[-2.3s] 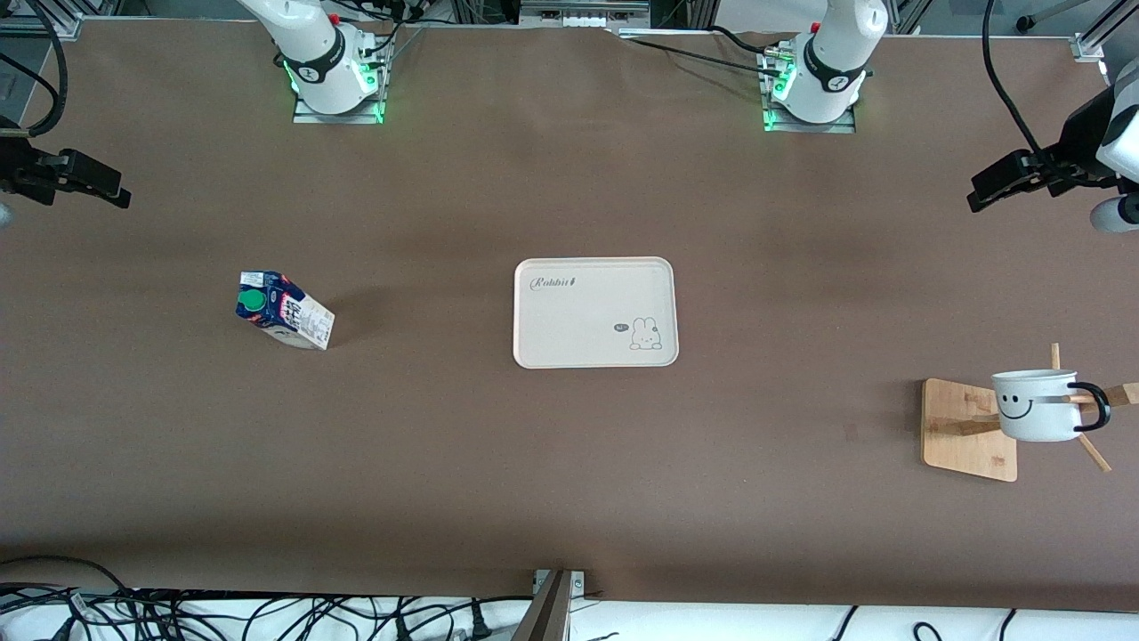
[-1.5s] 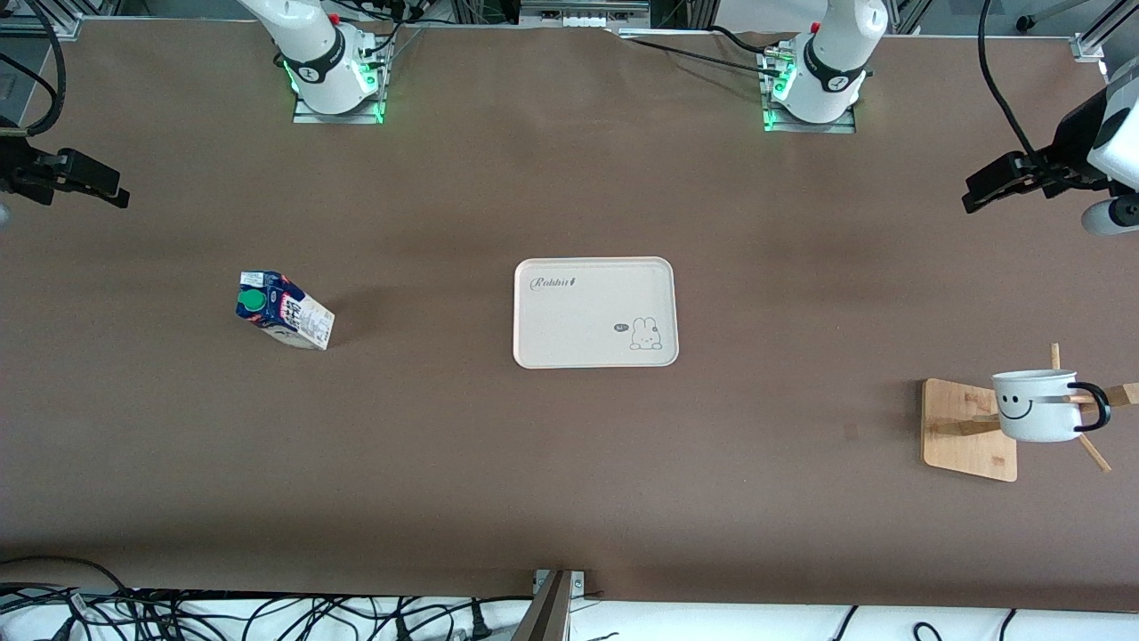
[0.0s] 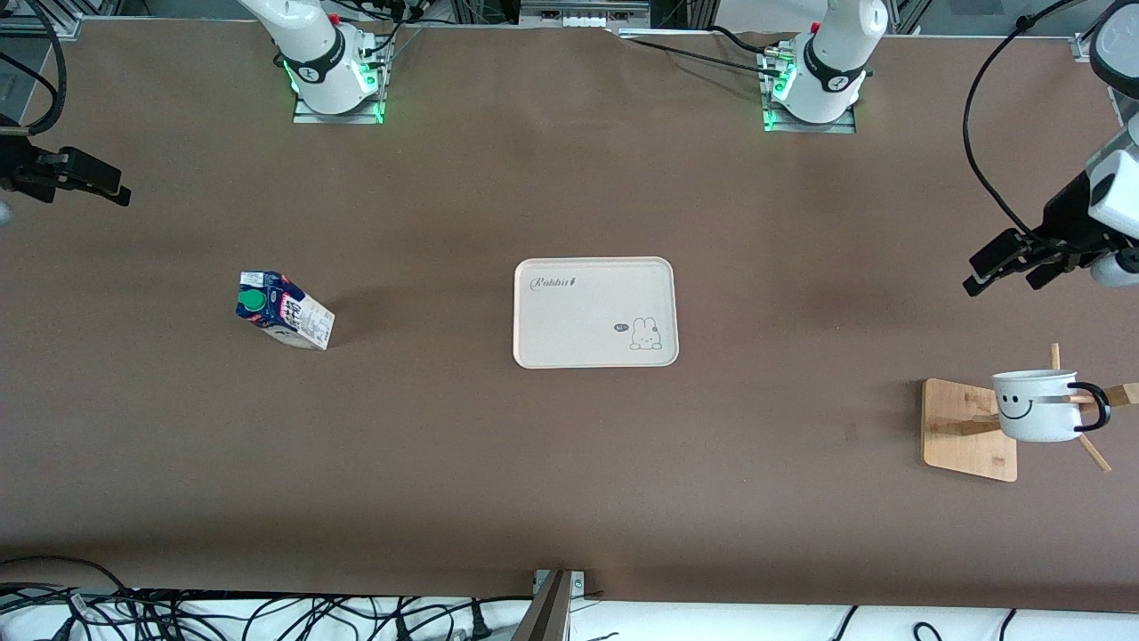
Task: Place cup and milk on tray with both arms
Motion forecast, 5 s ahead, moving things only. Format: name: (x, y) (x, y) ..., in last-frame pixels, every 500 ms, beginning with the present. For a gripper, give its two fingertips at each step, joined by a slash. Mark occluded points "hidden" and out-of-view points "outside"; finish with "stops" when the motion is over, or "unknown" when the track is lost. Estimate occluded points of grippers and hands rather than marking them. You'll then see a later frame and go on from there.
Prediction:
robot's left gripper: (968, 291)/(1026, 286) (971, 319)/(1025, 311) (973, 334)/(1025, 325) (977, 356)/(1030, 347) (982, 367)/(1036, 357) (996, 377)/(1052, 367) (998, 379)/(1053, 369) (1000, 391)/(1055, 381) (1001, 403)/(1057, 393) (1018, 411)/(1048, 405) (1022, 411)/(1027, 410)

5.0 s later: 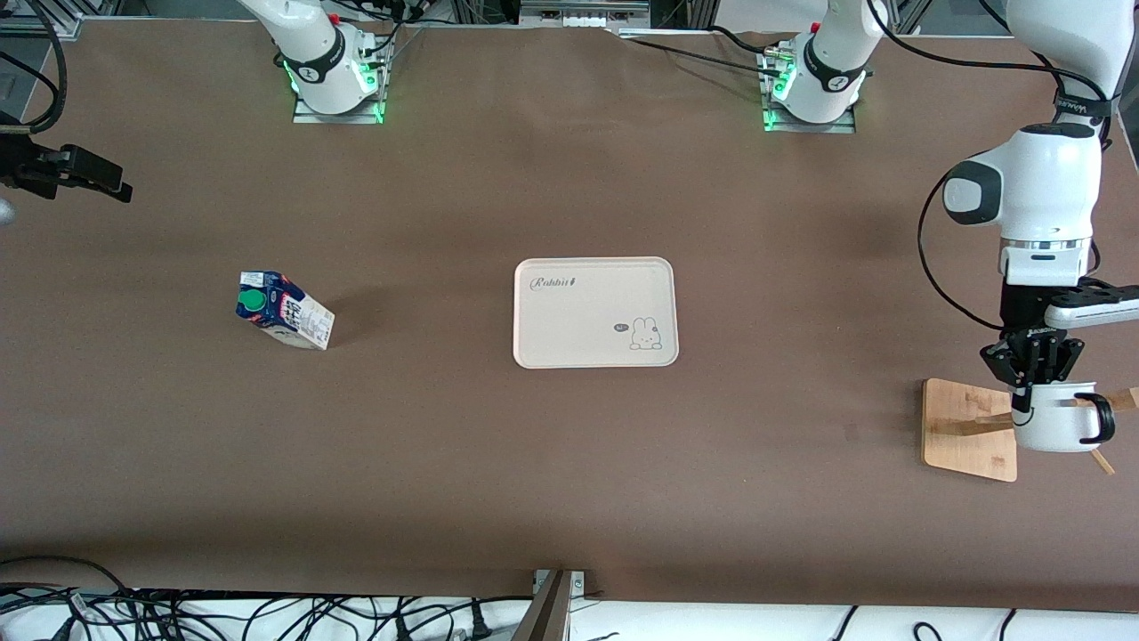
white smiley mug: (1059, 417) (1054, 417) (1043, 418) (1031, 417) (1003, 412) (928, 399) (829, 339) (770, 296) (718, 266) (679, 248) (658, 245)
robot's left gripper: (1022, 411)/(1027, 410) (1017, 411)/(1022, 411) (1005, 412)/(1010, 412) (997, 411)/(1002, 411) (968, 406)/(972, 406) (906, 395)/(909, 394) (794, 336)/(798, 335) (748, 274)/(752, 274) (690, 252)/(694, 252) (657, 235)/(661, 235) (629, 240)/(633, 240)

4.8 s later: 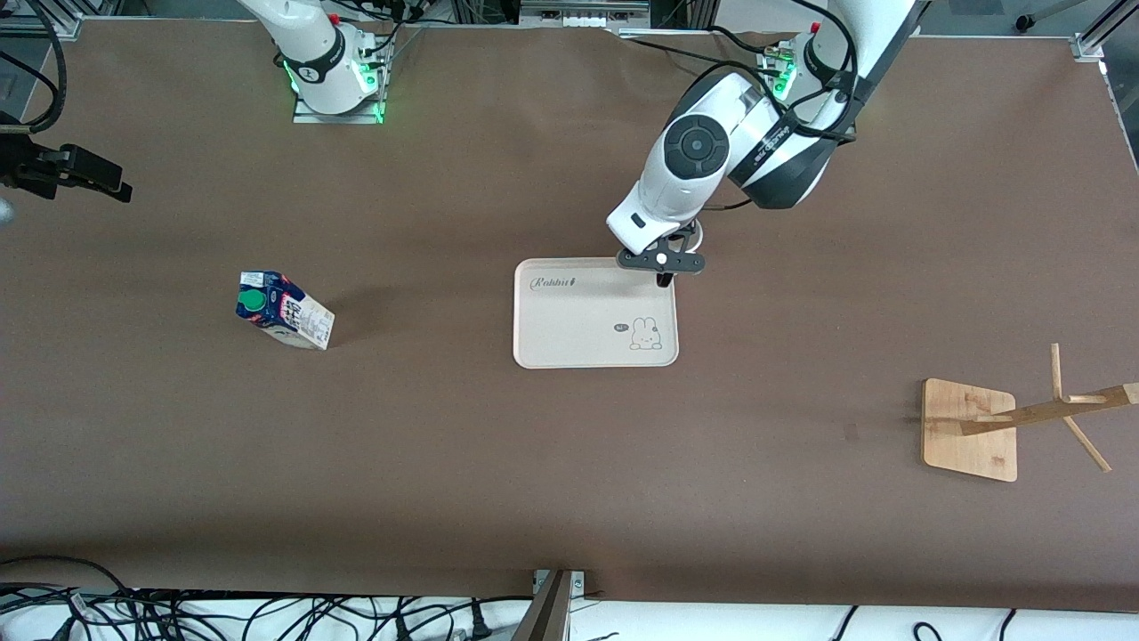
white smiley mug: (671, 244) (639, 247) (642, 280) (646, 290) (650, 300) (651, 306) stops
robot's left gripper: (642, 236)/(646, 237) (610, 240)/(614, 240) (614, 271)/(618, 271) (616, 281)/(620, 281) (616, 290)/(620, 290) (603, 297)/(638, 300) (591, 295)/(638, 300) (591, 295)/(639, 299) (610, 299)/(660, 301) (690, 283)/(749, 289) (808, 288)/(876, 286)
robot's right gripper: (57, 192)/(126, 195) (57, 192)/(126, 195) (57, 192)/(126, 195) (57, 192)/(126, 195) (57, 192)/(126, 195) (57, 192)/(126, 195) (57, 192)/(126, 195) (50, 192)/(120, 196) (53, 204)/(122, 208) (65, 221)/(133, 224) (167, 294)/(228, 298)

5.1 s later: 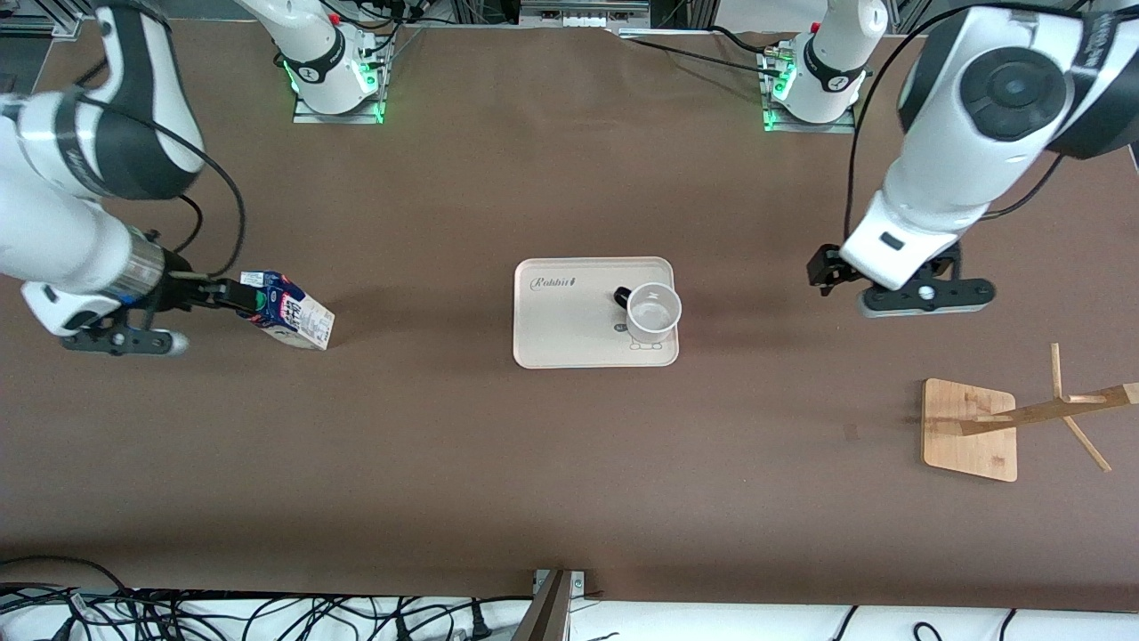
blue and white milk carton: (285, 310) (285, 310) (285, 310) (284, 313) (305, 314) (365, 308) (467, 301) (531, 306) (545, 303) stops
robot's left gripper: (824, 288)/(892, 283) (913, 273)/(982, 274) (935, 272)/(1001, 274) (911, 262)/(977, 263) (914, 259)/(980, 259) (935, 252)/(1002, 251) (976, 242)/(1045, 239) (982, 239)/(1053, 236) (963, 236)/(1035, 236) stops
robot's right gripper: (189, 304)/(248, 307) (220, 307)/(274, 311) (229, 301)/(281, 305) (251, 305)/(281, 307) (253, 309)/(277, 310) (320, 294)/(346, 295) (446, 281)/(471, 282) (514, 285)/(538, 284) (521, 289)/(547, 286) (516, 285)/(568, 280) (498, 282)/(558, 274)

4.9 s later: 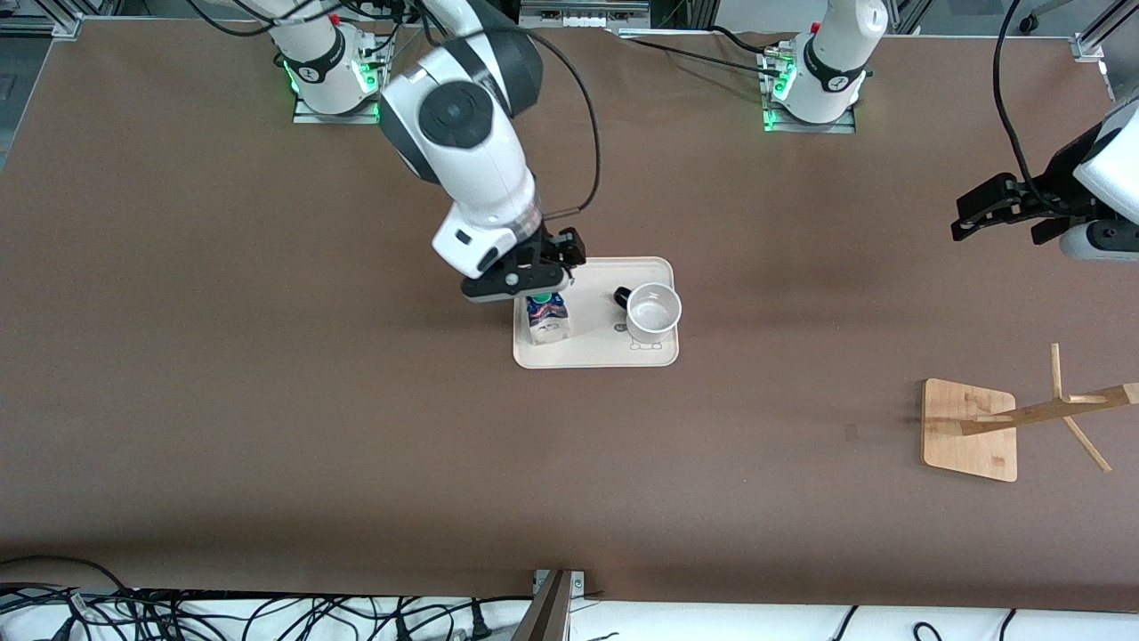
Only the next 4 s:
robot's right gripper: (507, 283)/(565, 276) (329, 280)/(398, 275) (194, 262)/(266, 260) (131, 233)/(200, 236) (111, 217)/(180, 219) (80, 194)/(149, 199) stops

